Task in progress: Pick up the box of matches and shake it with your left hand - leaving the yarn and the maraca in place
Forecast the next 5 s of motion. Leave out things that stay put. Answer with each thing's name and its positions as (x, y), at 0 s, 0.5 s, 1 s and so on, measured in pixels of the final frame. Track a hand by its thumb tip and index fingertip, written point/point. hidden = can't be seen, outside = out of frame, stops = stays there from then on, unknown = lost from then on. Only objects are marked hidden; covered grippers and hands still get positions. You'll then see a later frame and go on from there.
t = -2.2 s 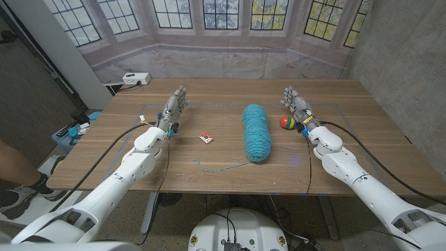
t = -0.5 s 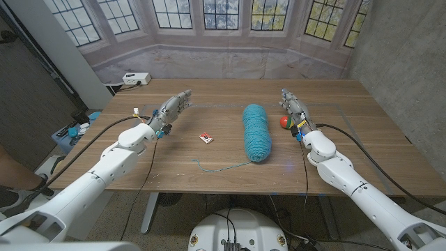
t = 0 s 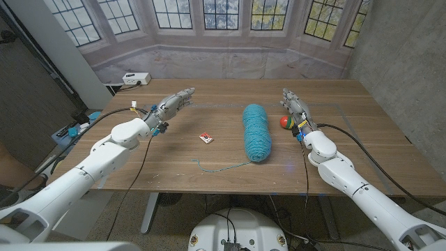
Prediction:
left hand: (192, 102)/(194, 89) (192, 100)/(196, 89) (194, 93)/(195, 84) (199, 98)/(199, 86) (201, 109)/(205, 95) (201, 114)/(207, 98) (200, 117)/(210, 99) (198, 120)/(213, 102) (196, 121)/(213, 104) (193, 122)/(212, 106) (192, 124)/(210, 110)
right hand: (280, 102)/(285, 89) (282, 102)/(286, 89) (282, 102)/(286, 89) (284, 102)/(289, 89) (286, 104)/(291, 91) (289, 105)/(293, 92) (290, 104)/(295, 91) (293, 105)/(298, 92) (295, 106)/(301, 93) (297, 106)/(303, 94) (298, 107)/(305, 94)

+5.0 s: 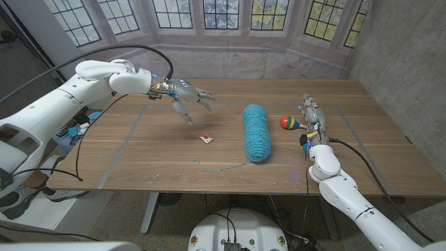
left hand: (192, 124)/(210, 110) (191, 127)/(210, 114) (192, 130)/(210, 117) (193, 134)/(210, 120) (194, 136)/(211, 123) (194, 137)/(211, 124) (193, 138)/(209, 125) (193, 138)/(207, 123) (194, 139)/(206, 123) stops

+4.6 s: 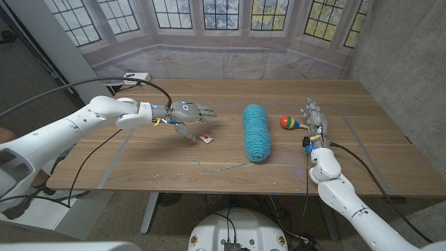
left hand: (195, 140)/(207, 123) (197, 141)/(208, 125) (197, 141)/(208, 126) (198, 142)/(209, 128) (199, 142)/(210, 129) (200, 142)/(210, 130) (202, 143)/(210, 132) (202, 144)/(210, 133) (201, 145)/(209, 133) (203, 145)/(210, 134) (205, 144)/(211, 134)
right hand: (301, 109)/(309, 98) (302, 111)/(310, 99) (302, 111)/(311, 100) (303, 113)/(312, 101) (304, 114)/(313, 102) (305, 115)/(314, 104) (306, 116)/(316, 105) (307, 117)/(317, 106) (307, 116)/(316, 105) (306, 113)/(315, 102) (306, 112)/(315, 101)

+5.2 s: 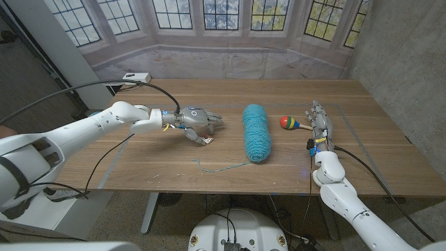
right hand: (306, 112)/(315, 101) (306, 112)/(316, 101) (307, 113)/(317, 102) (308, 115)/(318, 104) (307, 113)/(317, 102) (307, 112)/(316, 101) (305, 112)/(314, 100) (305, 109)/(313, 97) (303, 106)/(311, 94) stops

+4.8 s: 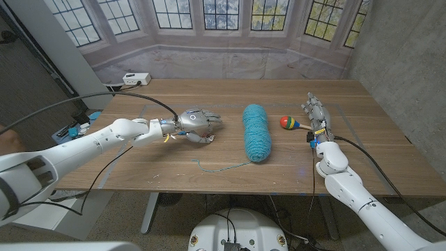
robot's left hand: (203, 140) (204, 137) (205, 135) (205, 132) (206, 129) (206, 129) (205, 129) (207, 130) stops

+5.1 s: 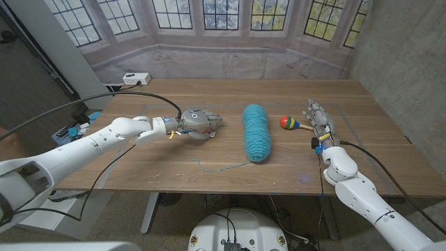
red and white matchbox: (210, 133) (210, 133) (211, 133) (211, 132) (211, 132) (211, 132) (211, 132) (211, 130) (212, 128) (215, 124) (219, 122)
left hand: (209, 137)/(214, 130) (210, 136)/(214, 130) (211, 136)/(215, 130) (212, 136)/(215, 130) (212, 136)/(215, 130) (212, 136)/(215, 130) (211, 136)/(214, 129) (211, 134)/(214, 127) (212, 131)/(216, 125) (215, 128)/(220, 121) (219, 125)/(222, 118)

